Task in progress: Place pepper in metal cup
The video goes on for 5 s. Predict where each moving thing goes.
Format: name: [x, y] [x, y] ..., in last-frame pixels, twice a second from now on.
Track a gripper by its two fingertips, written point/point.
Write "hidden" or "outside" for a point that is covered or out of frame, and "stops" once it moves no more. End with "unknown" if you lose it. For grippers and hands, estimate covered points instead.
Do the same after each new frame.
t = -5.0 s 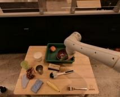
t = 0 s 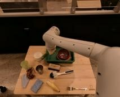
green pepper: [44, 56] [43, 57] [42, 58] [41, 59] [40, 60] [39, 61] [38, 61] [37, 62] [36, 63] [35, 64] [34, 65]
robot's right gripper: [50, 54]/[49, 53] [48, 54]/[47, 54] [45, 55]/[45, 55] [43, 57]/[43, 56] [41, 58]/[40, 57] [40, 59]/[40, 58] [38, 60]/[38, 59] [39, 60]/[38, 60] [38, 61]/[38, 61] [38, 62]/[37, 61] [38, 63]/[37, 63]

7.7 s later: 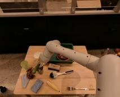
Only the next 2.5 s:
robot's right gripper: [38, 67]/[38, 66] [36, 68]/[36, 67] [35, 68]/[35, 68] [36, 69]/[35, 68] [36, 68]/[36, 68] [39, 71]/[35, 64]

